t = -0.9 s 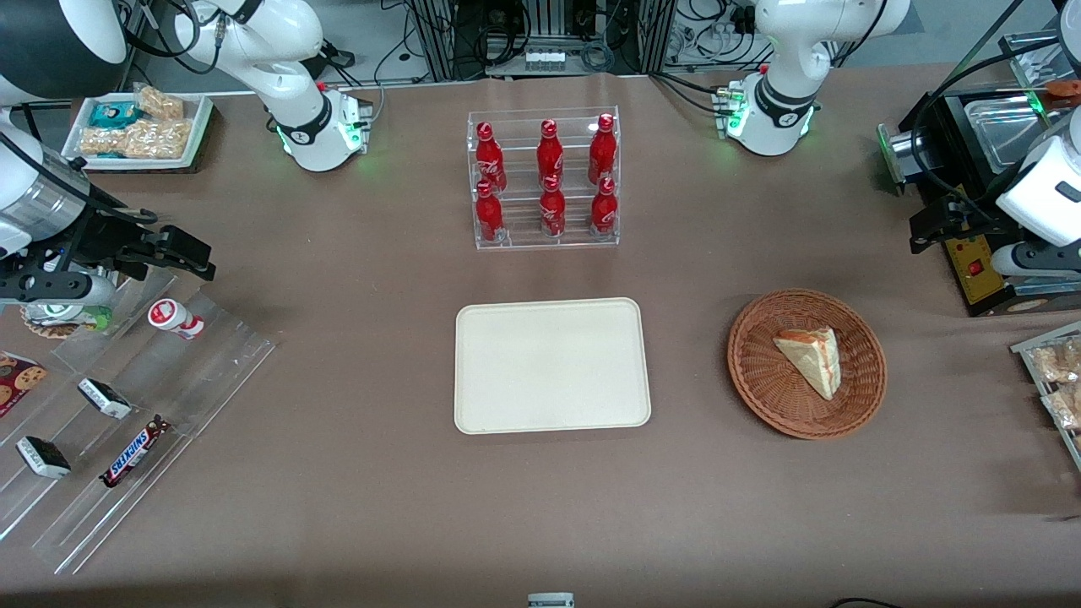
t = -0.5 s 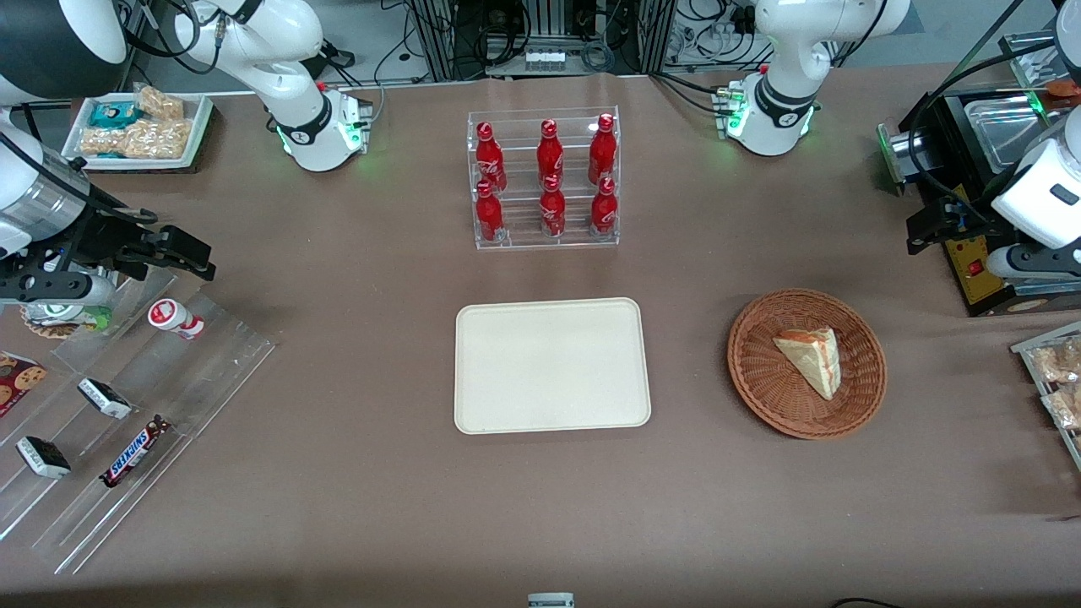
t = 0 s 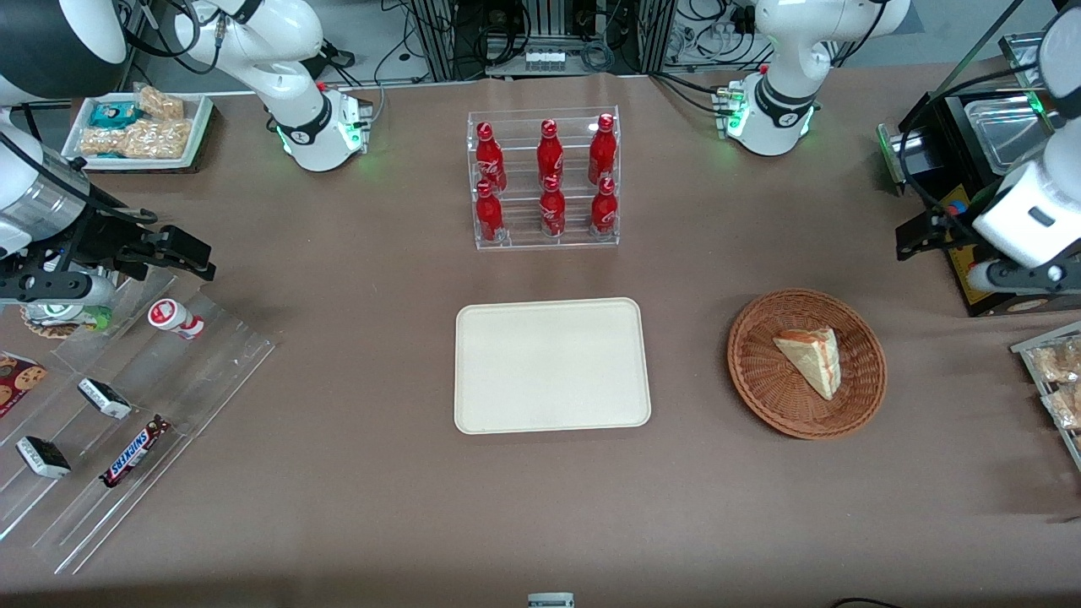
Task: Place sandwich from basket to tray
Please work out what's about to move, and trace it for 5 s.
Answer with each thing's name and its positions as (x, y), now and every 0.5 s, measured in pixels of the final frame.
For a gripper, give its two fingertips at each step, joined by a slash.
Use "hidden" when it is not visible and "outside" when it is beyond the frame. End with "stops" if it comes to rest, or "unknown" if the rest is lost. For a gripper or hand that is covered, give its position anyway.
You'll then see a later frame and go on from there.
triangular sandwich: (811, 360) (811, 360) (811, 360) (810, 360) (794, 365) (778, 371) (665, 377) (574, 370) (554, 367) stops
gripper: (903, 253)/(974, 254) (856, 307)/(916, 307) (827, 335)/(874, 320) (820, 358)/(844, 322) (813, 362)/(824, 342) (791, 361)/(797, 355) (667, 365)/(675, 362) (572, 356)/(579, 354) (551, 355)/(558, 353) (538, 366)/(574, 354) (610, 351)/(663, 330)

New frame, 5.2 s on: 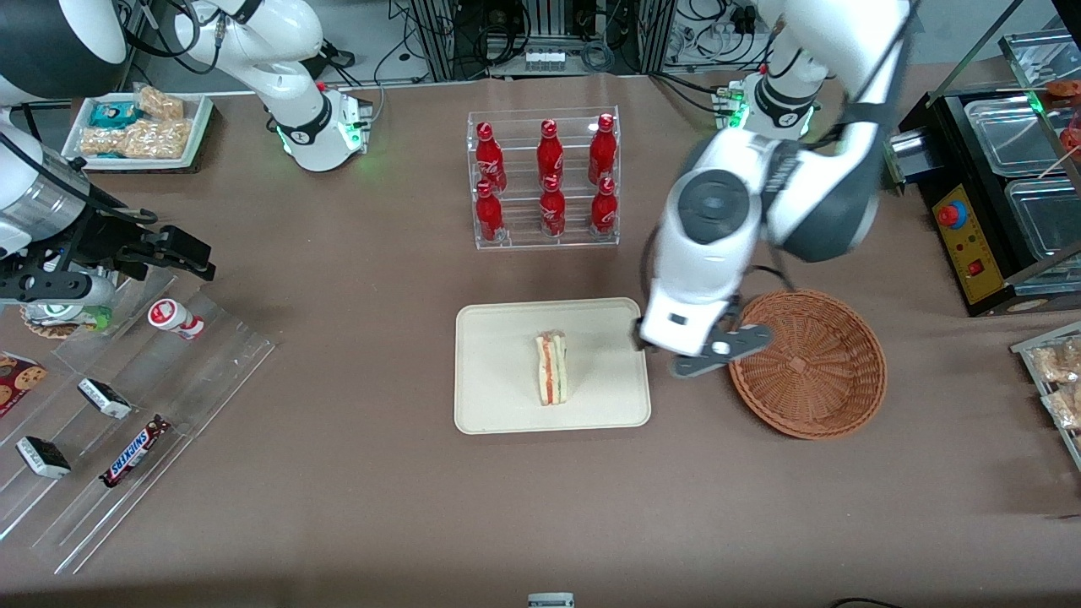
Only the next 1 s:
gripper: (659, 348)/(713, 326) (790, 327)/(848, 310) (874, 274)/(938, 263)

